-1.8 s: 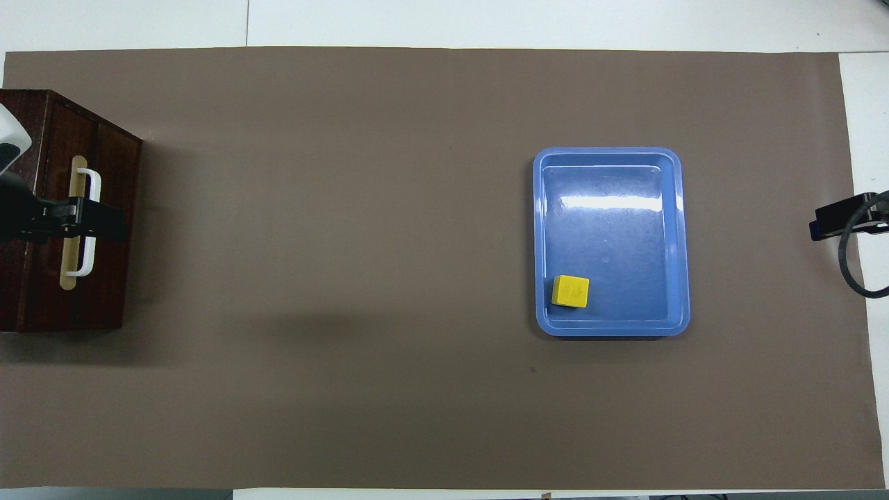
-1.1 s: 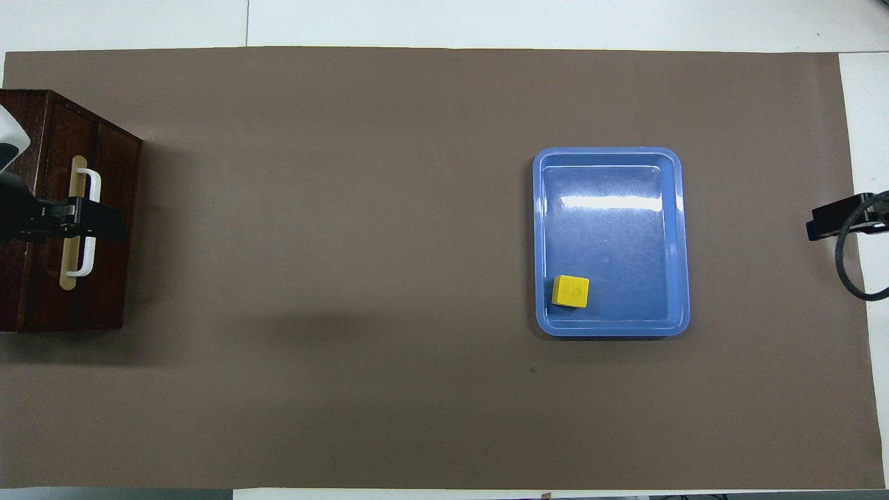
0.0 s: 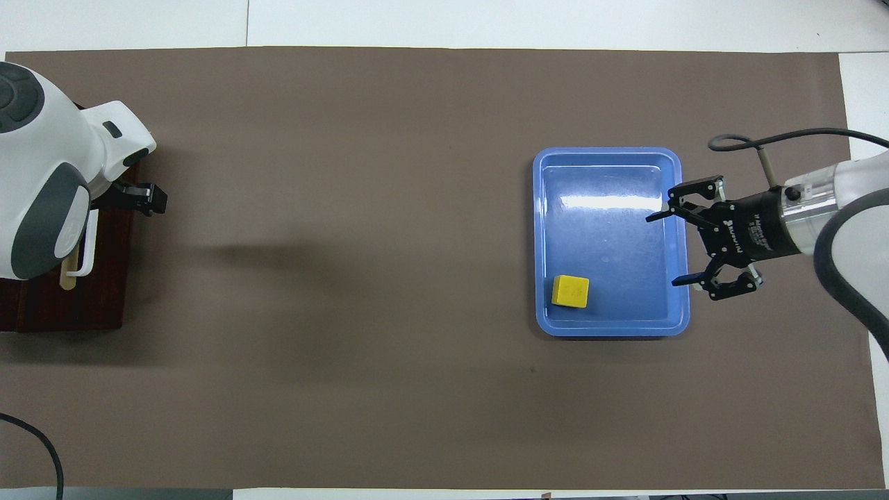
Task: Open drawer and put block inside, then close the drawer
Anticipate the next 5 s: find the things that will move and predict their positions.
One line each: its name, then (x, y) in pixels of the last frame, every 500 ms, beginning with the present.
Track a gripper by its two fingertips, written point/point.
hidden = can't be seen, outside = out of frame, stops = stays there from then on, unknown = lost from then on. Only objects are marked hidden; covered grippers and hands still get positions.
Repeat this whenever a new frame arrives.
yellow block: (569, 292) (569, 292) (569, 292) (569, 292) (569, 292) (569, 292) (569, 290) (568, 285) (559, 242) (498, 200) (404, 207)
wooden drawer with white handle: (28, 217) (28, 217) (28, 217) (35, 217) (70, 216) (92, 215) stops
robot's left gripper: (148, 206)/(79, 197) (143, 215)/(78, 207) (153, 223)/(90, 215) (159, 223)/(96, 214) (199, 221)/(140, 207) (223, 222)/(165, 204) (234, 222)/(176, 203) (231, 201)/(168, 187) (237, 177)/(171, 183) (253, 151)/(207, 199) (241, 132)/(227, 196)
robot's right gripper: (678, 278)/(652, 221) (619, 295)/(611, 240) (601, 320)/(591, 268) (593, 321)/(585, 270) (585, 320)/(575, 270) (583, 319)/(574, 270) (580, 315)/(572, 270) (575, 303)/(570, 274) (577, 260)/(572, 227) (513, 215)/(512, 175) (401, 226)/(404, 186)

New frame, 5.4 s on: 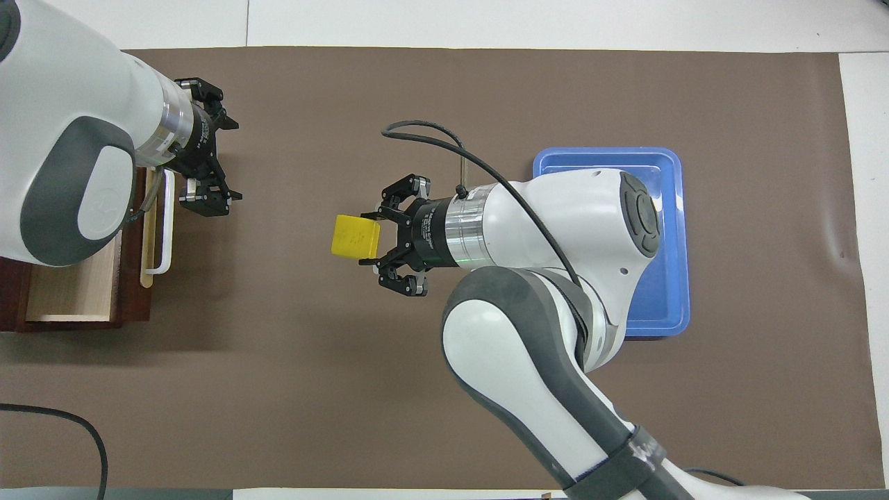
yellow block: (356, 237) (347, 250) (345, 250) (349, 248) (353, 247) (355, 246) (350, 240) (342, 233) (331, 228) (192, 190) (82, 190)
robot's left gripper: (232, 125)/(236, 191) (245, 137)/(254, 201) (296, 165)/(303, 229) (318, 194)/(321, 257) (346, 217)/(347, 281) (348, 223)/(349, 273) (346, 219)/(346, 260) (338, 211)/(339, 250) (330, 207)/(329, 246) (193, 168)/(186, 207) (79, 168)/(68, 205)
robot's right gripper: (365, 259)/(366, 219) (356, 271)/(357, 232) (354, 272)/(356, 232) (359, 271)/(361, 232) (360, 267)/(362, 228) (360, 268)/(361, 229) (359, 262)/(361, 222) (361, 274)/(365, 208) (405, 244)/(409, 174) (516, 207)/(516, 133) (671, 221)/(638, 152)

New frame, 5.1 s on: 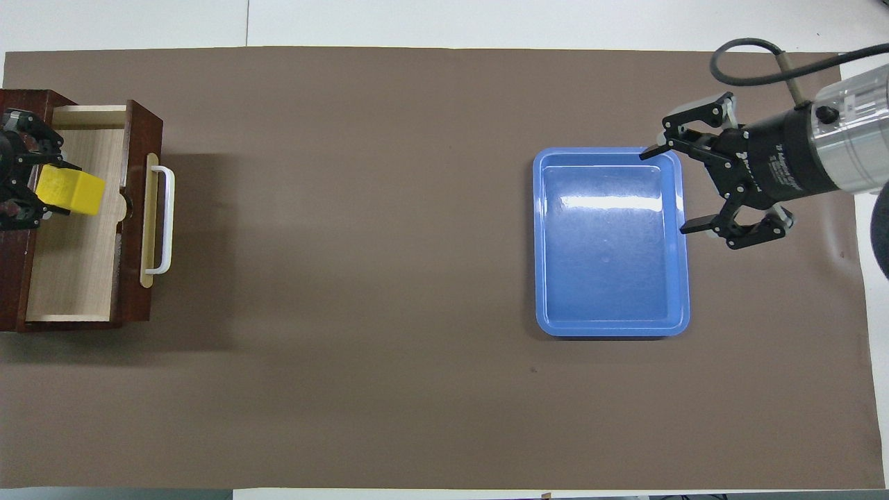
yellow block: (71, 190) (78, 203) (97, 213) (100, 216) (99, 218) (100, 218) (97, 219) (93, 219) hidden hidden hidden
wooden drawer with white handle: (96, 215) (96, 215) (96, 215) (96, 215) (96, 215) (96, 215) (94, 215) (92, 215) (58, 217) (36, 217) (30, 217)
robot's left gripper: (73, 168)/(63, 206) (78, 181)/(71, 215) (100, 193)/(92, 226) (105, 197)/(97, 230) (97, 182)/(84, 239) (121, 162)/(109, 224) (155, 180)/(143, 238) (149, 183)/(138, 239) (107, 182)/(96, 239) (78, 184)/(65, 240) (67, 183)/(55, 240)
robot's right gripper: (684, 223)/(648, 157) (809, 228)/(745, 197) (875, 241)/(795, 237) outside/(810, 243) outside/(811, 240) outside/(815, 238) outside/(815, 237) outside/(814, 238) outside/(812, 238) (878, 236)/(798, 236) (874, 236)/(795, 236)

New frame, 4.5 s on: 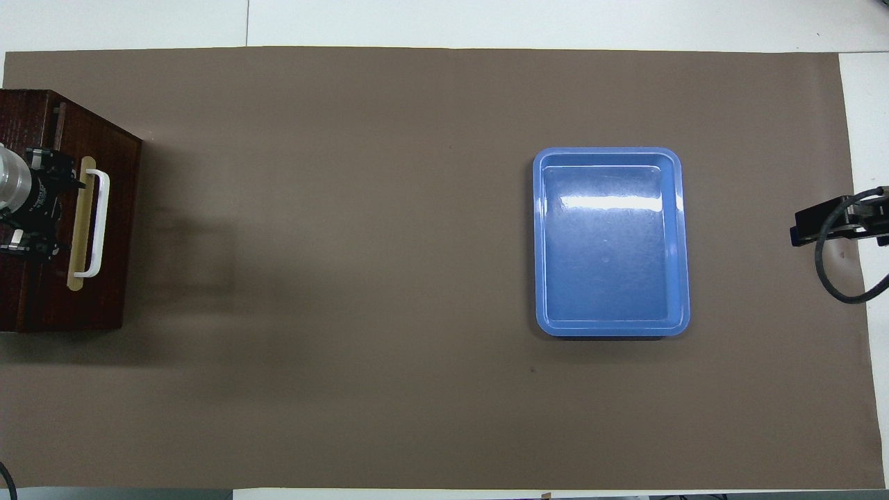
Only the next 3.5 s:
robot's left gripper: (77, 184)/(65, 240) (67, 183)/(55, 240) (69, 173)/(54, 231) (113, 168)/(74, 221) (104, 211)/(35, 245) (131, 229)/(55, 247) (135, 241)/(58, 258) (147, 235)/(72, 245)

